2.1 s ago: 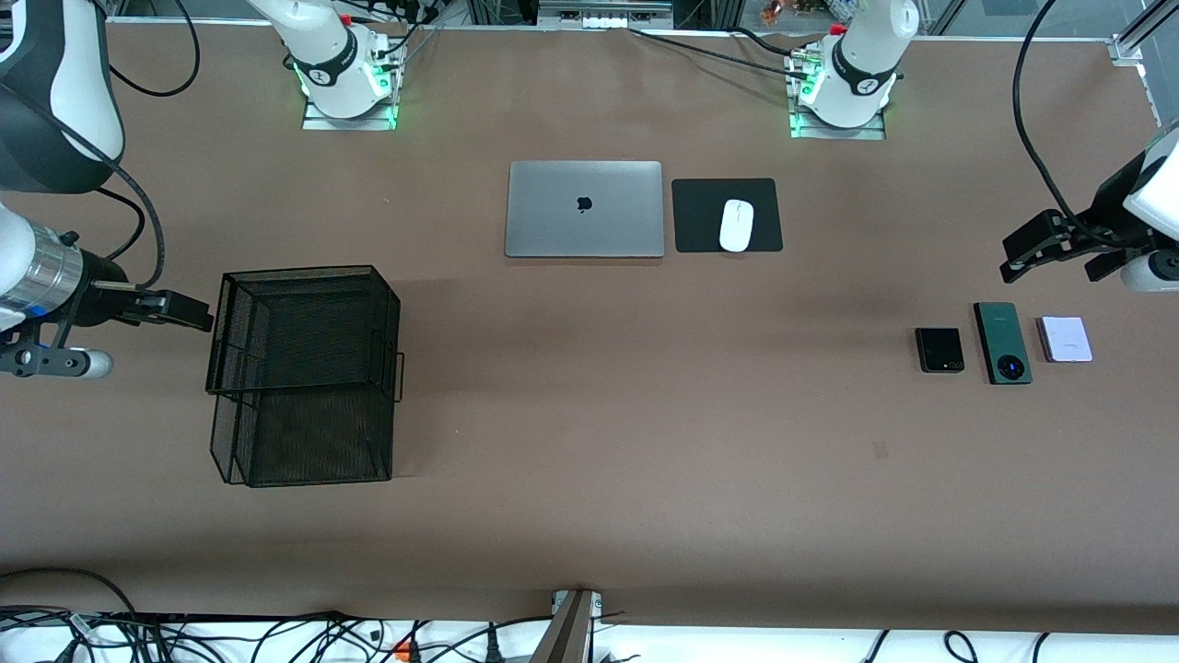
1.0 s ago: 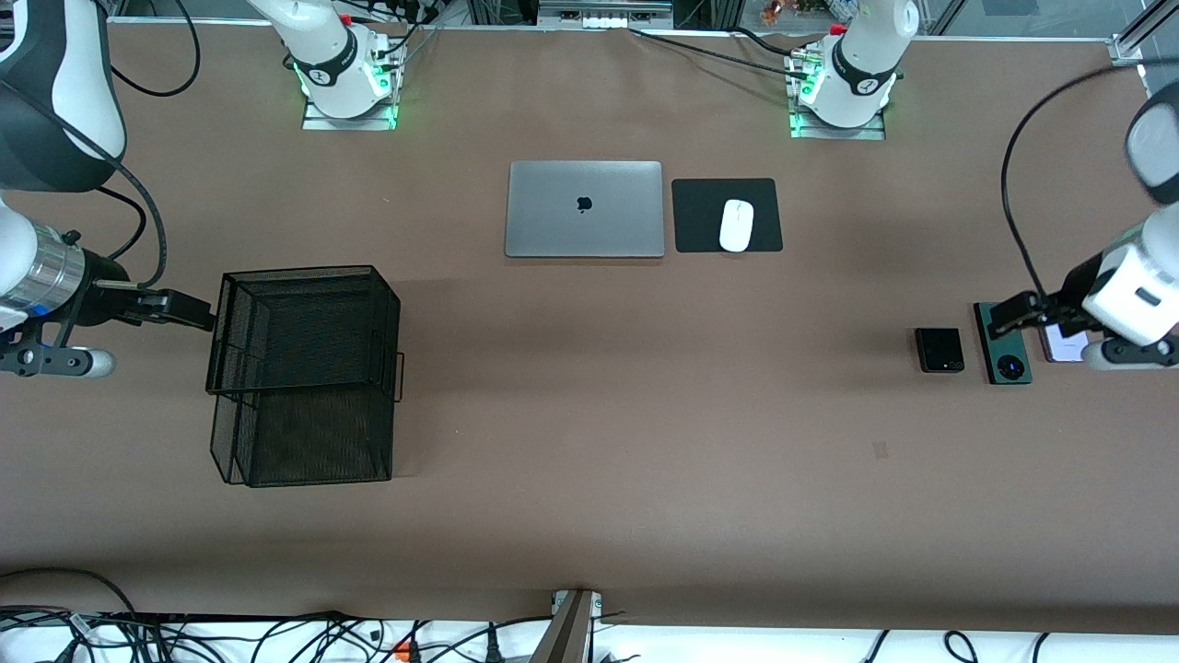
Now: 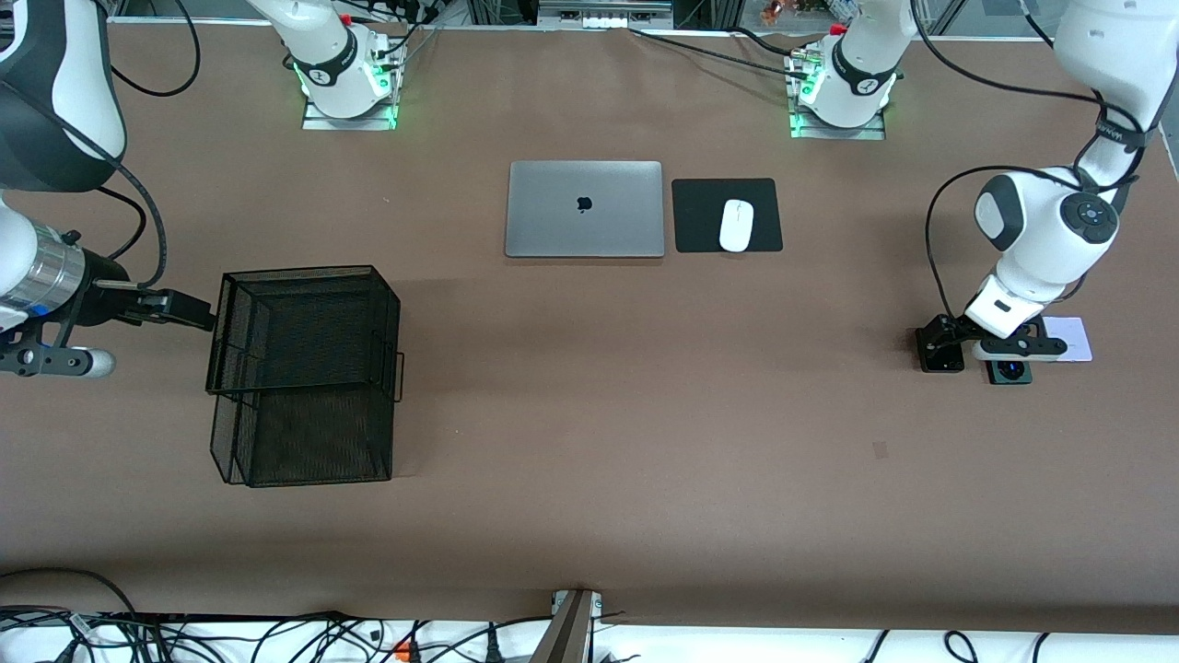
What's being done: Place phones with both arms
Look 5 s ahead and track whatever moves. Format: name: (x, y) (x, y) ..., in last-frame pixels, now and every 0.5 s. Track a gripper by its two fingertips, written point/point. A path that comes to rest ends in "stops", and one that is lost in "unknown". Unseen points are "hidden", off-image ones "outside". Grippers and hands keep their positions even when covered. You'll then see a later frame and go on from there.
small black folded phone: (940, 350) (940, 350) (940, 350) (940, 350) (937, 353) (897, 371) (774, 381) (638, 366) (593, 359) (582, 357) (582, 357)
robot's left gripper: (929, 354)/(978, 354) (927, 357)/(974, 357) (923, 358)/(970, 358) (914, 358)/(959, 358) (920, 361)/(958, 360) (896, 389)/(936, 387) (755, 392)/(794, 385) (617, 371)/(657, 367) (565, 362)/(604, 361) (566, 374)/(614, 370) (653, 396)/(707, 386)

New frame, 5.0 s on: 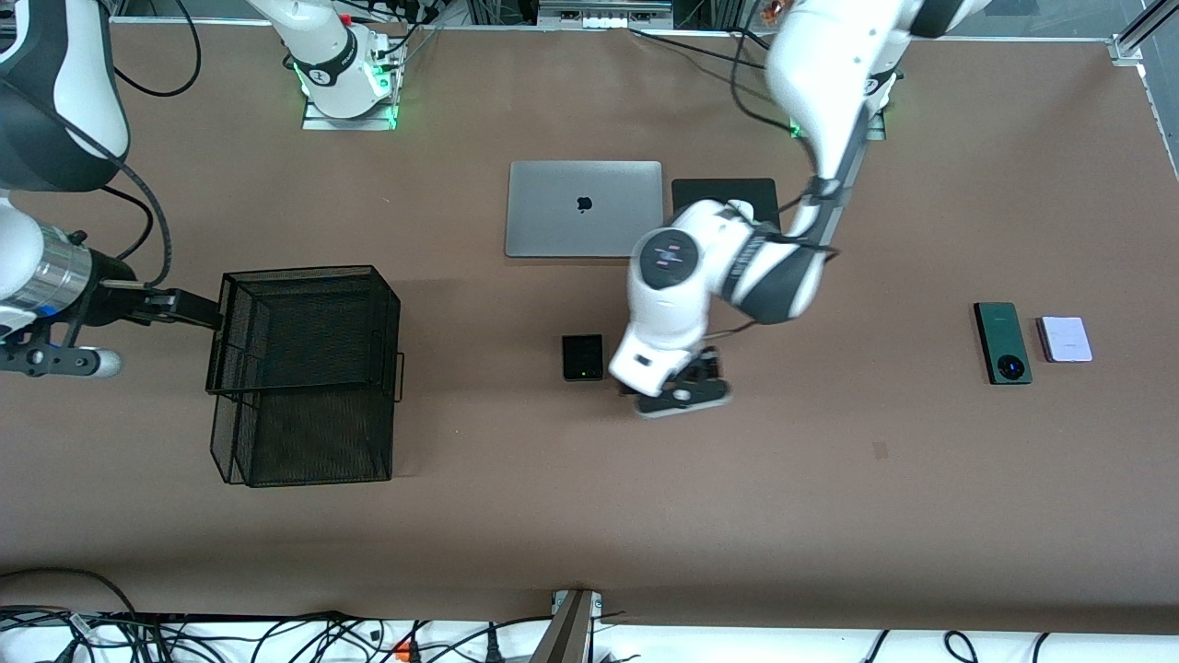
small black folded phone: (582, 357) (582, 357) (582, 357) (582, 357) (582, 357) (582, 357) (582, 357) (582, 357) (582, 357) (582, 357) (546, 377)
robot's left gripper: (641, 396)/(695, 386) (803, 383)/(859, 378) (935, 368)/(993, 370) (1016, 348)/(1073, 353) (991, 346)/(1040, 350) (989, 347)/(1036, 350) (985, 353)/(1030, 353) (981, 353)/(1025, 351) stops
robot's right gripper: (155, 320)/(218, 324) (329, 310)/(391, 308) (517, 344)/(571, 339) (549, 361)/(599, 356) (555, 365)/(603, 358) (558, 371)/(605, 363) (557, 370)/(604, 362) (563, 371)/(609, 362) (564, 371)/(609, 361) (566, 374)/(605, 365) (525, 402)/(569, 397)

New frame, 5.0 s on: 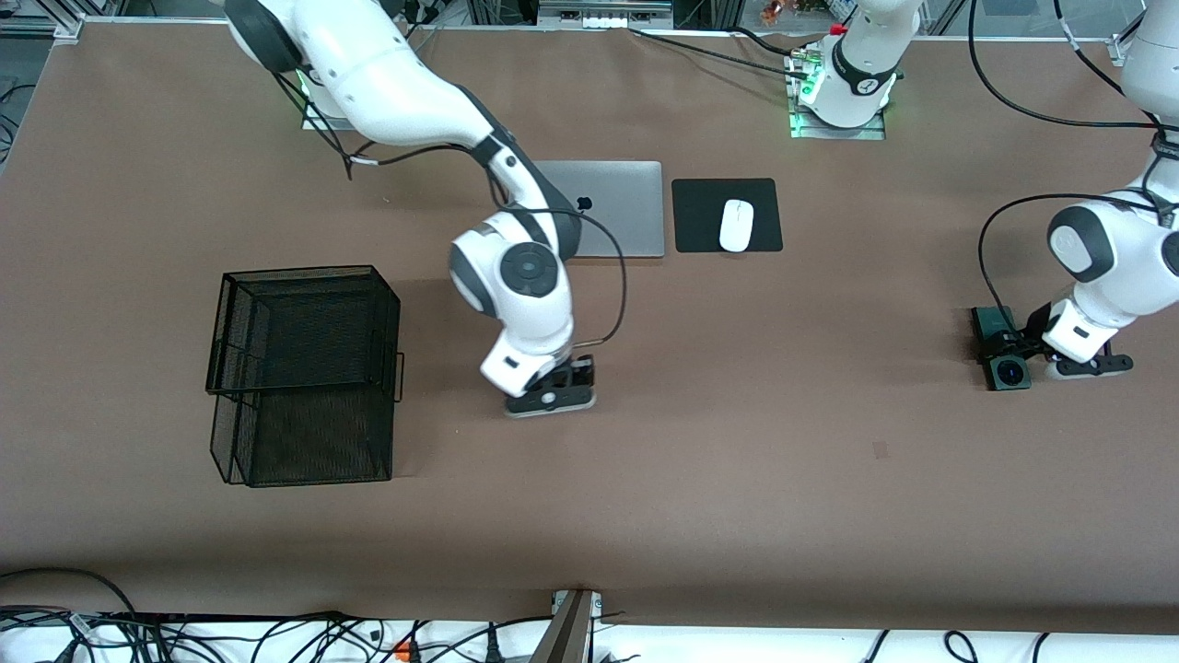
small black folded phone: (560, 376) (403, 395) (308, 361) (270, 335) (269, 326) (269, 326) (273, 326) hidden hidden hidden (273, 326)
dark green smartphone: (1000, 348) (997, 364) (872, 371) (749, 364) (631, 348) (574, 337) (556, 333) stops
robot's left gripper: (983, 359)/(1019, 355) (982, 375)/(1020, 370) (853, 395)/(892, 388) (730, 375)/(768, 362) (617, 364)/(656, 355) (549, 339)/(589, 337) (537, 342)/(576, 341) (530, 344)/(577, 342) (567, 367)/(618, 358) (721, 380)/(775, 369) (884, 374)/(944, 379)
robot's right gripper: (531, 399)/(575, 393) (375, 417)/(427, 419) (248, 376)/(302, 374) (250, 342)/(297, 341) (247, 334)/(292, 333) (247, 331)/(292, 331) (243, 333)/(294, 333) (224, 349)/(279, 349) (210, 350)/(270, 349) (377, 342)/(436, 348) (531, 338)/(582, 343)

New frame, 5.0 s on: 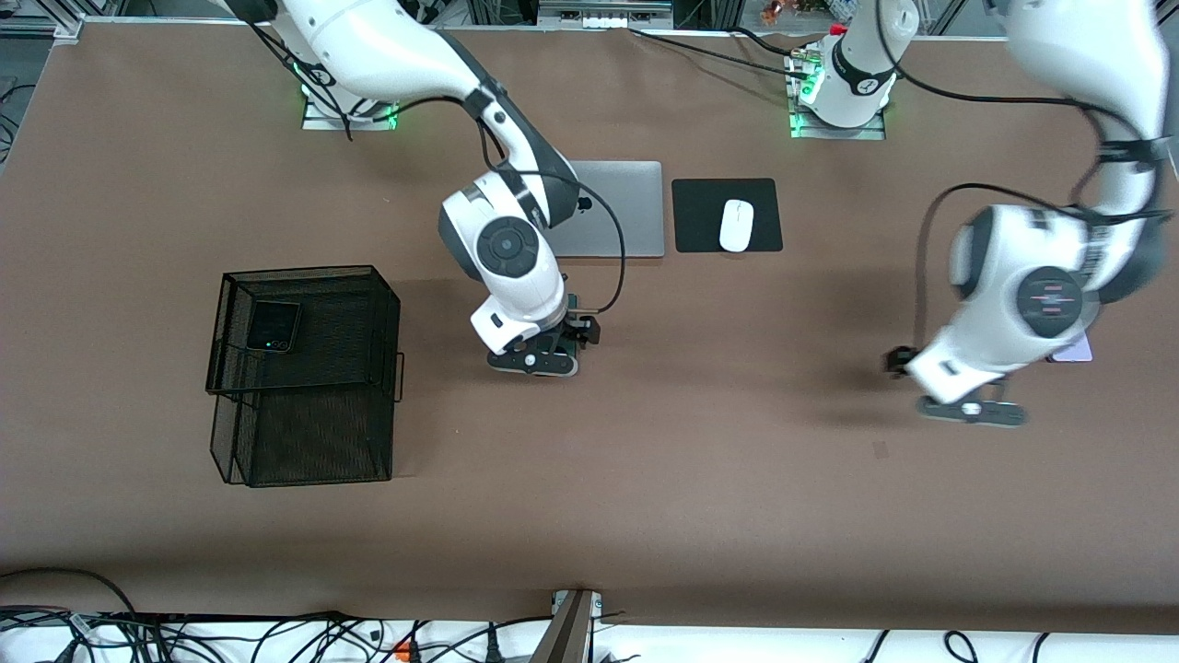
dark green smartphone: (556, 333) (556, 333) (556, 333) (556, 333) (556, 333) (554, 338) (532, 349) (444, 358) (322, 336) (324, 319) (328, 318)
lilac folded phone: (1065, 339) (1065, 339) (1065, 339) (1065, 339) (1065, 339) (1065, 339) (1065, 339) (1066, 343) (1057, 363) (946, 395) (819, 397)
robot's left gripper: (895, 373)/(954, 379) (1037, 366)/(1100, 382) (1060, 352)/(1117, 360) (1052, 340)/(1103, 340) (1045, 341)/(1092, 339) (1040, 337)/(1087, 335) (1037, 336)/(1083, 334) (1041, 338)/(1081, 336) (1038, 356)/(1077, 356) (924, 397)/(962, 388) (802, 402)/(840, 383)
robot's right gripper: (530, 339)/(581, 344) (533, 339)/(581, 340) (528, 338)/(575, 338) (532, 339)/(579, 338) (535, 340)/(578, 339) (539, 341)/(576, 340) (522, 356)/(563, 356) (417, 361)/(464, 364) (298, 343)/(347, 342) (303, 327)/(347, 324) (310, 326)/(353, 324)

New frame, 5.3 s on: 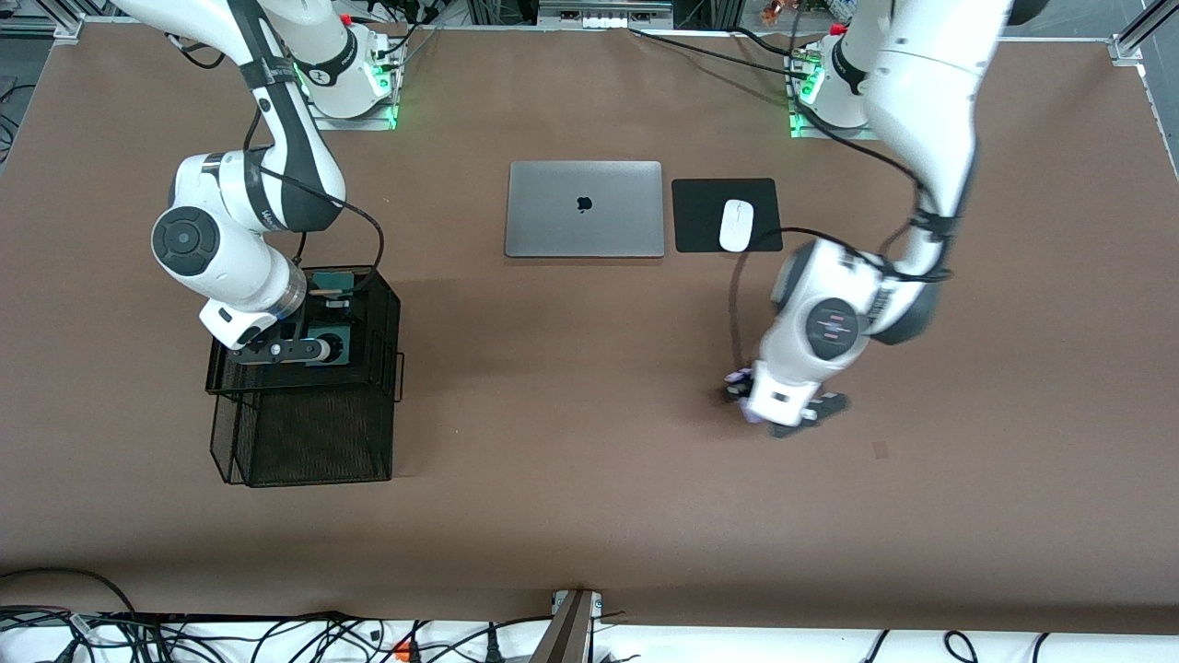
lilac folded phone: (752, 396) hidden (576, 357) (563, 348) stops
robot's left gripper: (733, 395)/(771, 377) (634, 362)/(675, 351) (557, 352)/(598, 346) (533, 335)/(573, 333) (534, 349)/(582, 346) (633, 383)/(687, 373) (799, 379)/(864, 375) (957, 353)/(1030, 354) (985, 330)/(1061, 332) (1002, 266)/(1082, 270) (973, 237)/(1048, 244)
robot's right gripper: (311, 326)/(353, 324) (300, 333)/(353, 331) (284, 342)/(341, 339) (271, 344)/(329, 342) (271, 344)/(329, 342) (341, 334)/(399, 338) (506, 330)/(559, 330) (537, 338)/(586, 335) stops

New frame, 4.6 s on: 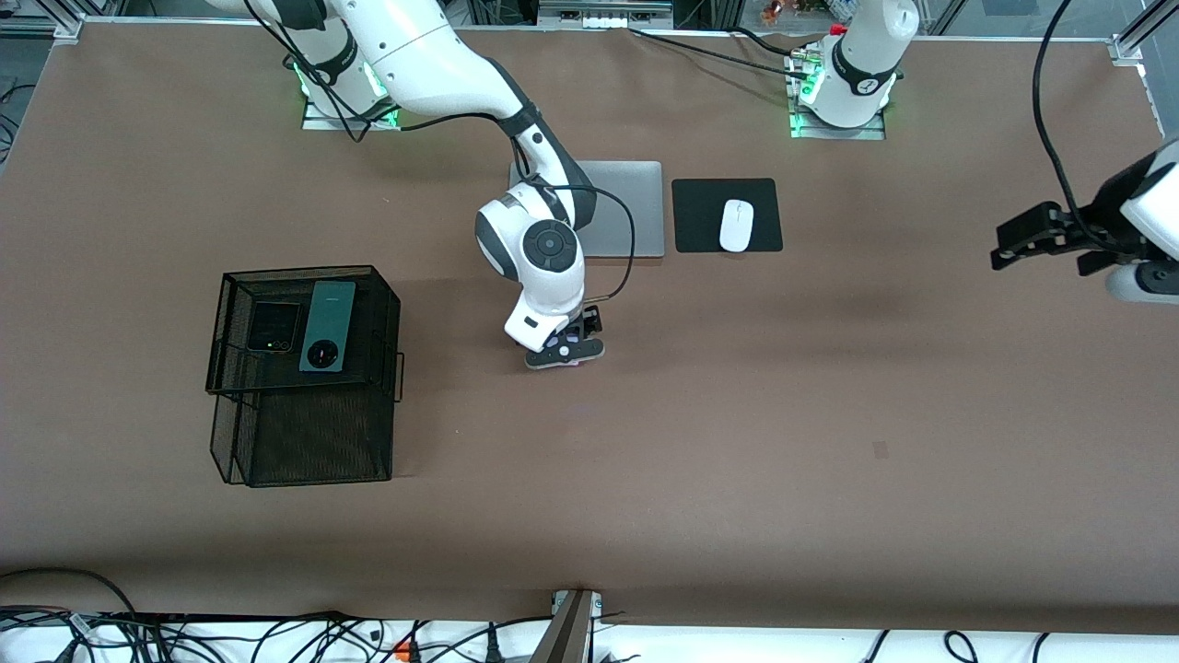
lilac folded phone: (558, 344) (558, 344) (558, 344) hidden hidden hidden (290, 423) (301, 430) (307, 426) stops
robot's left gripper: (994, 260)/(1074, 265) (972, 235)/(1047, 242) (968, 233)/(1044, 241) (966, 235)/(1042, 243) (962, 239)/(1039, 248) (962, 240)/(1037, 248) (974, 239)/(1050, 246) (1004, 253)/(1085, 256) stops
robot's right gripper: (536, 345)/(582, 337) (536, 347)/(582, 339) (538, 350)/(583, 342) (537, 356)/(577, 349) (452, 383)/(501, 382) (296, 409)/(350, 405) (261, 432)/(311, 428) (284, 435)/(330, 429) (281, 435)/(333, 428) (269, 429)/(321, 423) (199, 366)/(257, 365)

